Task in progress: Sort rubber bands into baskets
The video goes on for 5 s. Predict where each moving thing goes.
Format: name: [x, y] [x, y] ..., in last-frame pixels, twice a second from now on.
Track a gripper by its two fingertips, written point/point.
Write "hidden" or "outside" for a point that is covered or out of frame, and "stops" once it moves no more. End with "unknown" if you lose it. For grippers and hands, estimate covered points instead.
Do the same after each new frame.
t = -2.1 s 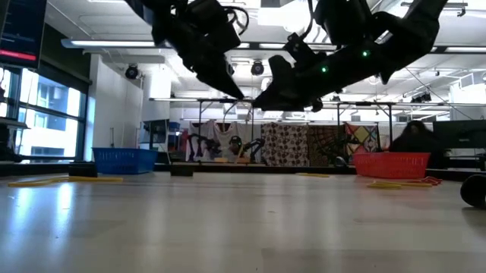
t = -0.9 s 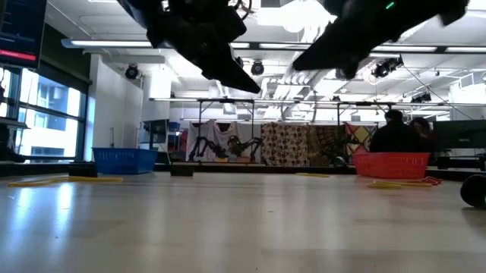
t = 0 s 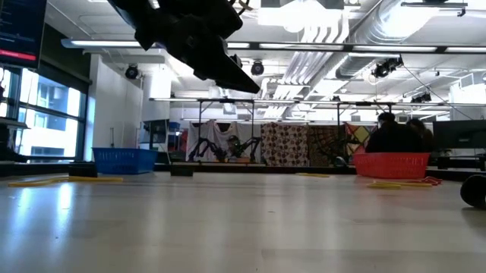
robot's left gripper: [257, 90]/[252, 86] [257, 90]/[252, 85] [261, 84]/[256, 79] [261, 87]/[257, 82] [264, 81]/[260, 76] [261, 77]/[256, 72] [238, 85]/[237, 84] [224, 87]/[224, 87] [226, 85]/[226, 85] [222, 95]/[222, 95] [224, 96]/[224, 96]
robot's right gripper: outside outside outside outside outside outside outside [431, 120]/[429, 120] [440, 163]/[431, 160] [430, 176]/[418, 174] [434, 180]/[433, 180]

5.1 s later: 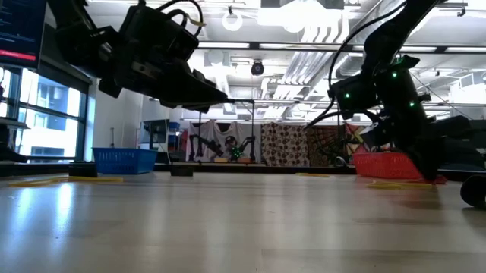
red rubber band: [428, 180] [393, 152] [372, 117] [373, 125] hidden hidden hidden hidden hidden hidden hidden
robot's left gripper: [225, 98]/[225, 98] [227, 101]/[227, 101] [228, 99]/[228, 99] [227, 100]/[227, 100] [224, 98]/[224, 98] [206, 107]/[206, 107] [202, 116]/[202, 116] [202, 117]/[202, 117] [187, 137]/[187, 138] [185, 147]/[184, 150] [186, 158]/[184, 161]
robot's right gripper: [436, 180]/[434, 180] [393, 142]/[393, 142] [369, 102]/[369, 102] [382, 112]/[382, 112] [389, 138]/[389, 138] [389, 159]/[389, 159] [381, 144]/[384, 142] [370, 143]/[373, 143] [347, 113]/[348, 113] [313, 84]/[314, 85] [310, 87]/[310, 88]

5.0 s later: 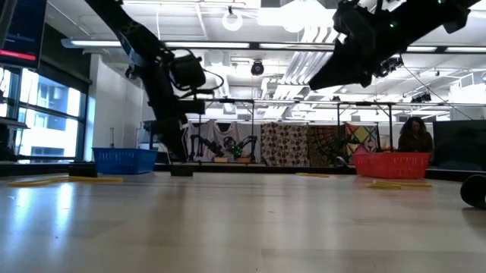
black tape roll: [181, 171] [181, 171] [170, 141] [141, 116] [131, 141] hidden hidden hidden hidden hidden hidden
yellow rubber band: [404, 184] [404, 184] [404, 184] [404, 184] [404, 184] [404, 184] [404, 184] [404, 184] [404, 184] [404, 184] [410, 170]
robot's left gripper: [186, 158]/[184, 161] [185, 169]/[182, 172] [172, 142]/[172, 142] [141, 114]/[141, 114] [131, 138]/[131, 138] [126, 148]/[127, 149] [136, 143]/[139, 144] [165, 117]/[167, 117] [182, 81]/[182, 80] [175, 66]/[174, 65] [174, 66]/[173, 64]
robot's right gripper: [310, 87]/[310, 88] [312, 86]/[313, 87] [312, 86]/[313, 87] [312, 86]/[313, 87] [312, 86]/[313, 87] [312, 86]/[313, 87] [316, 92]/[316, 93] [317, 101]/[317, 102] [333, 128]/[334, 128] [354, 153]/[351, 152] [383, 188]/[378, 185]

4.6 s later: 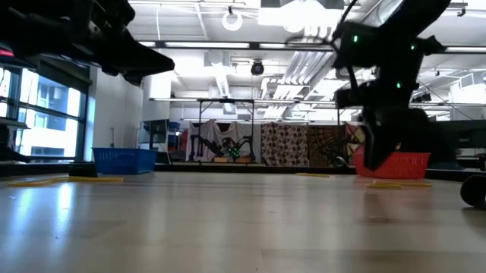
yellow rubber band: [384, 186] [383, 176] [383, 165] [438, 93] hidden hidden hidden hidden hidden hidden hidden
yellow rubber band: [404, 184] [411, 167] [418, 150] [458, 82] hidden hidden hidden hidden hidden hidden hidden
robot's left gripper: [174, 66]/[173, 64] [174, 66]/[173, 64] [173, 69]/[172, 67] [173, 69]/[172, 68] [171, 75]/[170, 74] [171, 76]/[169, 75] [170, 75]/[169, 74] [168, 81]/[167, 79] [168, 81]/[167, 79] [167, 84]/[166, 82] [163, 93]/[161, 92]
robot's right gripper: [370, 169]/[365, 166] [384, 188]/[380, 186] [395, 145]/[395, 145] outside outside outside outside outside outside [464, 120]/[484, 128] [471, 176]/outside

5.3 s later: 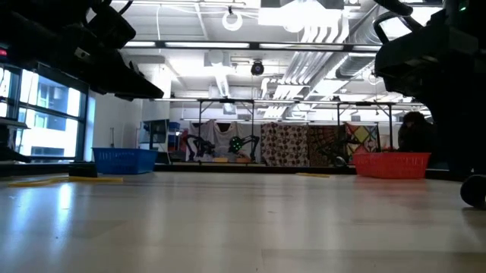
black tape roll: [477, 191] [480, 190] [481, 124] hidden hidden hidden [246, 58] [202, 72] [184, 68] [182, 60] [177, 67]
robot's left gripper: [163, 94]/[161, 93] [162, 96]/[160, 95] [160, 99]/[159, 98] [160, 101]/[158, 100] [162, 98]/[161, 97] [165, 83]/[164, 81] [172, 80]/[171, 76] [174, 83]/[173, 78] [178, 74]/[176, 67] [183, 74]/[181, 66] [174, 68]/[173, 61]
robot's right gripper: [461, 176]/outside [477, 202]/outside outside outside outside [327, 49]/[327, 49] [243, 57]/[243, 57] [194, 72]/[194, 72] [181, 61]/[181, 61] stops

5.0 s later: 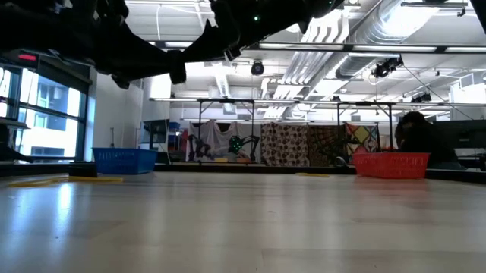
black tape roll: [177, 67] [159, 85] [134, 104] [139, 126] [140, 133] [141, 146] [141, 148] hidden hidden hidden hidden
robot's left gripper: [174, 68]/[173, 61] [140, 56]/[137, 50] [113, 13]/[105, 0] [119, 29]/[117, 20] [118, 35]/[118, 30] [118, 35]/[118, 30] [118, 33]/[118, 29] [118, 34]/[118, 29] [118, 32]/[117, 27] [118, 32]/[116, 27] [124, 43]/[122, 38]
robot's right gripper: [180, 60]/[180, 60] [166, 80]/[166, 80] [139, 96]/[139, 96] [147, 121]/[147, 121] [146, 123]/[146, 123] [145, 138]/[145, 138] [144, 142]/[144, 142] [141, 139]/[149, 139] [147, 124]/[147, 124] [147, 130]/[147, 130] [206, 118]/[206, 118]

